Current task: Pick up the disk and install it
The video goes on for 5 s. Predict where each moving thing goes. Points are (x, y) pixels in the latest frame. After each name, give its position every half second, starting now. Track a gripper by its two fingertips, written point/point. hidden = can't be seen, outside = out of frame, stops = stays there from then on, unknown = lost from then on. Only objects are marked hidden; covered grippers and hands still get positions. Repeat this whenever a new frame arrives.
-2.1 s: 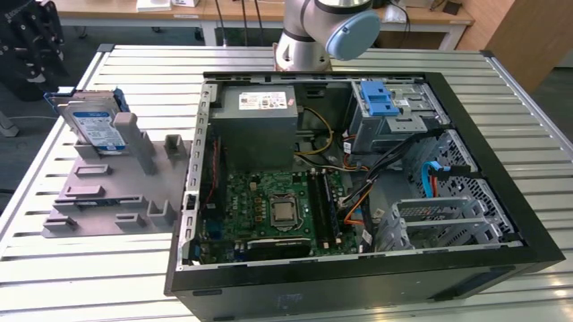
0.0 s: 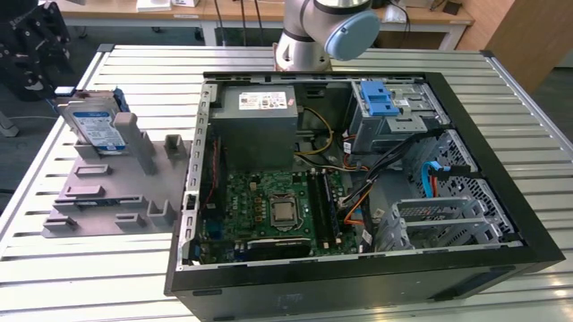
gripper: (70, 79)/(52, 101) (70, 80)/(53, 103) (71, 82)/(54, 104) (71, 83)/(54, 105) (72, 84)/(55, 106) (73, 85)/(56, 107) (73, 86)/(57, 108) (74, 87)/(57, 109) (75, 88)/(58, 111) stops

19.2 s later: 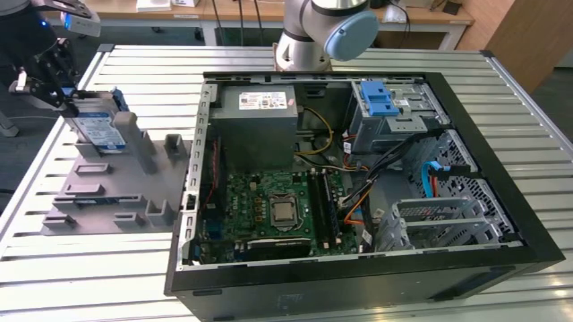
gripper: (79, 108)/(73, 119) (79, 107)/(72, 121) (79, 107)/(72, 121) (78, 108)/(73, 119) (77, 106)/(71, 117) (76, 104)/(70, 115) (75, 104)/(69, 115) (75, 104)/(69, 115) (74, 101)/(68, 112) (72, 99)/(66, 110) (71, 97)/(64, 108)

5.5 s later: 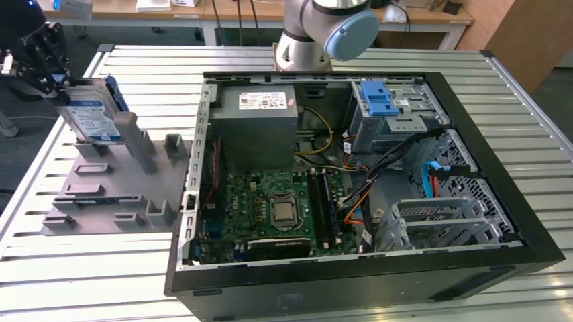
hard disk in blue caddy: (90, 111) (89, 110) (88, 108) (87, 107) (86, 105) (85, 103) (84, 101) (82, 98) (80, 96) (79, 94) (78, 91)
gripper: (71, 97)/(64, 108) (70, 96)/(63, 107) (69, 94)/(62, 105) (67, 92)/(61, 103) (66, 90)/(60, 101) (65, 88)/(58, 99) (63, 86)/(56, 97) (62, 83)/(54, 94) (59, 80)/(52, 91) (57, 77)/(50, 88) (56, 74)/(48, 85)

